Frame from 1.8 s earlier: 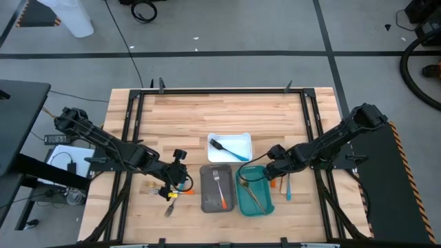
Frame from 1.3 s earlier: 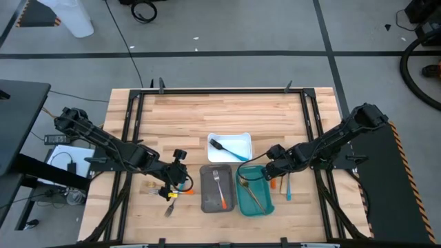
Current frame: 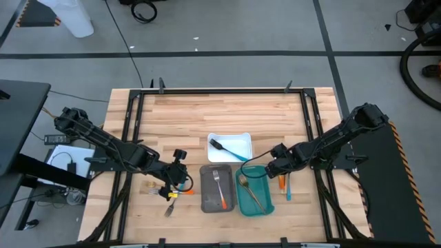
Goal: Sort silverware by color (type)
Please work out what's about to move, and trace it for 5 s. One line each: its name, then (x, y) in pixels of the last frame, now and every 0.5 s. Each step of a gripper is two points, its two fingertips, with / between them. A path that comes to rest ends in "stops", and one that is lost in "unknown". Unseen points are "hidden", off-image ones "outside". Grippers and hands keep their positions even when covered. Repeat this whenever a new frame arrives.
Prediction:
orange-handled silver fork: (276, 169) (277, 167) (276, 165) (268, 152) (251, 143) (235, 151) (224, 158) (217, 166) (213, 173) (211, 179) (214, 184)
robot's left gripper: (189, 177)/(189, 179) (189, 177)/(189, 179) (189, 177)/(189, 179) (192, 175)/(192, 177) (201, 170)/(201, 172) (198, 178)/(197, 180) (197, 178)/(196, 180) (195, 179)/(195, 181) (191, 177)/(191, 180) stops
robot's right gripper: (278, 169)/(280, 168) (276, 166)/(278, 165) (275, 166)/(276, 165) (268, 151)/(269, 151) (250, 143)/(250, 142) (234, 151)/(234, 151) (225, 158)/(225, 157) (212, 166)/(212, 165) (209, 168)/(210, 167) (211, 180)/(211, 180) (217, 187)/(217, 186)

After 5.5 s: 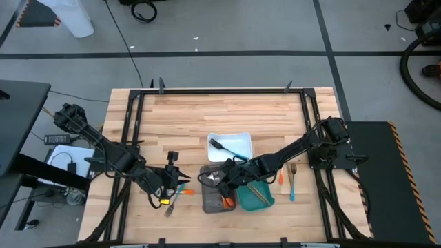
robot's left gripper: (191, 178)/(190, 181) (190, 178)/(189, 181) (183, 181)/(182, 184) (180, 188)/(180, 191) (179, 193)/(180, 195) (179, 197)/(179, 199) (182, 199)/(182, 202) (181, 199)/(182, 202) (179, 195)/(180, 198) (175, 191)/(177, 197) (175, 192)/(178, 198)
robot's right gripper: (217, 187)/(217, 186) (216, 185)/(217, 184) (216, 180)/(217, 178) (221, 166)/(222, 162) (219, 157)/(219, 154) (218, 157)/(218, 153) (218, 154)/(219, 151) stops

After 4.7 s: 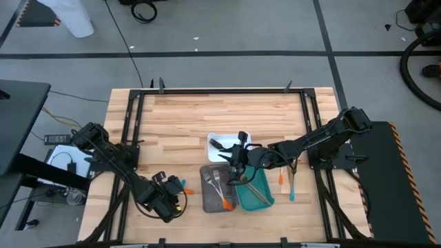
blue-handled dark fork: (175, 198) (175, 198) (175, 198) (175, 198) (174, 197) (172, 188) (170, 169) (175, 153) (189, 148) (204, 146) (219, 144)
robot's left gripper: (175, 191)/(177, 197) (174, 195)/(177, 201) (174, 197)/(177, 202) (174, 198)/(174, 199) (174, 198)/(174, 198) (169, 188)/(169, 189) (169, 169)/(169, 169) (173, 152)/(173, 153) (183, 139)/(183, 139) (201, 141)/(201, 141) (219, 142)/(219, 142)
robot's right gripper: (219, 154)/(219, 151) (220, 152)/(220, 149) (220, 152)/(220, 149) (220, 152)/(220, 149) (220, 152)/(220, 149) (219, 153)/(220, 150) (219, 153)/(220, 150) (219, 155)/(220, 152) (222, 166)/(223, 162) (230, 171)/(230, 168) (241, 167)/(242, 164)

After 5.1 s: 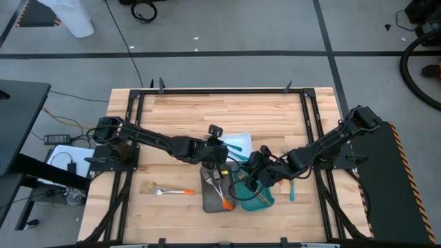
blue-handled dark fork: (223, 143) (231, 147) stops
robot's left gripper: (223, 143)/(223, 143) (233, 146)/(233, 147) (231, 147)/(231, 147) (231, 146)/(230, 148) (230, 144)/(230, 147) (205, 157)/(204, 161) (185, 173)/(185, 176) (182, 181)/(182, 184) (186, 189)/(184, 192) (176, 189)/(174, 193) (168, 183)/(167, 187)
robot's right gripper: (241, 167)/(242, 164) (252, 164)/(253, 161) (251, 164)/(253, 162) (251, 164)/(253, 162) (251, 164)/(253, 162) (251, 164)/(253, 162) (250, 164)/(252, 162) (245, 160)/(247, 158) (242, 160)/(244, 157) stops

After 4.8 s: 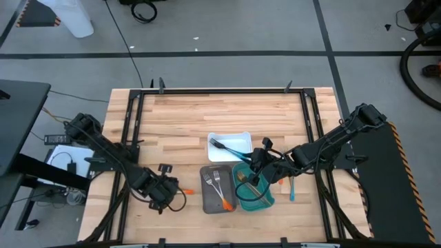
gold fork: (167, 187) (167, 187) (167, 187) (167, 187) (167, 186) (166, 185) (170, 174) (176, 160) (185, 153) (197, 150) (204, 147)
robot's left gripper: (171, 187)/(170, 190) (166, 183)/(165, 186) (162, 181)/(162, 184) (159, 180)/(158, 183) (158, 183)/(157, 186) (157, 182)/(156, 183) (160, 173)/(160, 174) (168, 159)/(169, 159) (178, 149)/(178, 149) (190, 147)/(190, 148) (199, 143)/(199, 143)
robot's right gripper: (241, 158)/(243, 155) (241, 158)/(242, 155) (241, 158)/(242, 155) (241, 158)/(242, 155) (241, 158)/(242, 155) (241, 158)/(242, 155) (240, 157)/(242, 154) (240, 157)/(242, 155) (240, 157)/(242, 155) (240, 157)/(242, 155) (230, 155)/(231, 152)

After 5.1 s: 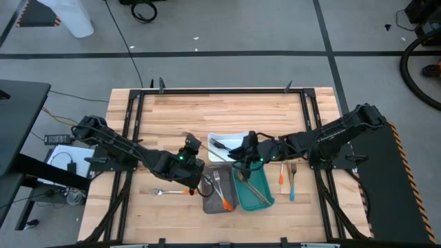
gold fork: (205, 147) (216, 143) (222, 145) (221, 145) (224, 148) (229, 152) (240, 167) (252, 178) (254, 183) (253, 185) (252, 187)
robot's left gripper: (201, 142)/(200, 143) (214, 141)/(214, 141) (220, 140)/(220, 141) (221, 140)/(221, 141) (223, 145)/(221, 148) (215, 162)/(214, 165) (205, 162)/(204, 167) (201, 154)/(200, 159) stops
robot's right gripper: (228, 155)/(229, 152) (224, 156)/(226, 151) (223, 152)/(225, 148) (224, 152)/(224, 151) (224, 147)/(224, 147) (232, 158)/(233, 157) (246, 174)/(246, 174) (254, 184)/(255, 184) (259, 189)/(260, 189) (253, 193)/(254, 193) (251, 192)/(253, 191)

